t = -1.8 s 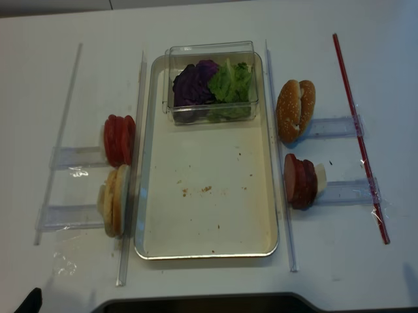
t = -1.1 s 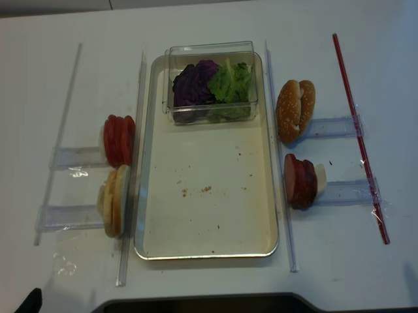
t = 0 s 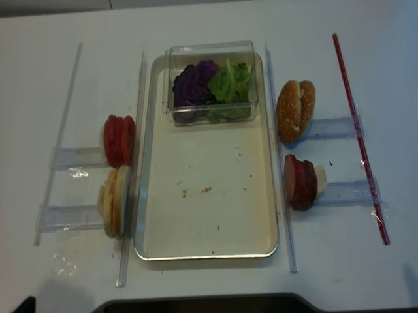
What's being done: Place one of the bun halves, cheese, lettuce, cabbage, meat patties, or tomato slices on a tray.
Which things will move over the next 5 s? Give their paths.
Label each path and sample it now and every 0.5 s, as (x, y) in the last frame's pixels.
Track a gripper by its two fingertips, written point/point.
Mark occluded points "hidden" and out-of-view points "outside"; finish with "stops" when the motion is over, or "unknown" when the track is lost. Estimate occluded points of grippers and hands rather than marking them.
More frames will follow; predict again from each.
black robot gripper: (33, 297)/(0, 300) (34, 251)/(4, 257) (34, 202)/(5, 208) (44, 169)/(12, 170) (73, 169)/(39, 170) (107, 183)/(75, 180) (137, 199)/(110, 194) (135, 200)/(113, 195) (130, 200)/(113, 196) (128, 199)/(115, 196) (126, 193)/(113, 191)

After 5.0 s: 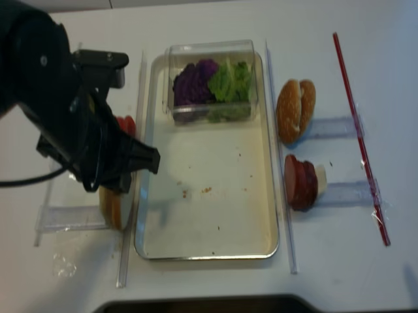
plain bun half with brown crust: (122, 194) (143, 201) (171, 192) (200, 183) (219, 176) (222, 178) (216, 178) (209, 182) (207, 186) stops
black robot gripper: (126, 192)/(113, 190) (144, 198)/(131, 196) (171, 188)/(158, 188) (197, 179)/(185, 180) (215, 171)/(204, 173) (217, 172)/(206, 174) (211, 173)/(196, 177) (193, 166)/(172, 168) (169, 140)/(142, 138) (119, 111)/(89, 108) (62, 138)/(35, 137)

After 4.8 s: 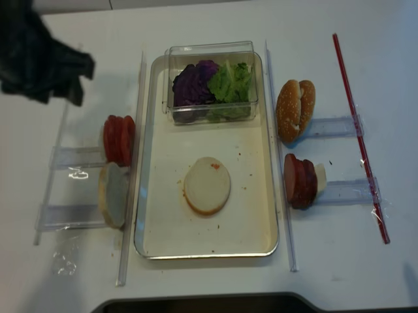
black robot gripper: (79, 105)/(46, 103) (44, 175)/(23, 175) (10, 245)/(0, 246) (27, 297)/(0, 303) (29, 293)/(0, 295) (33, 287)/(0, 287) stops

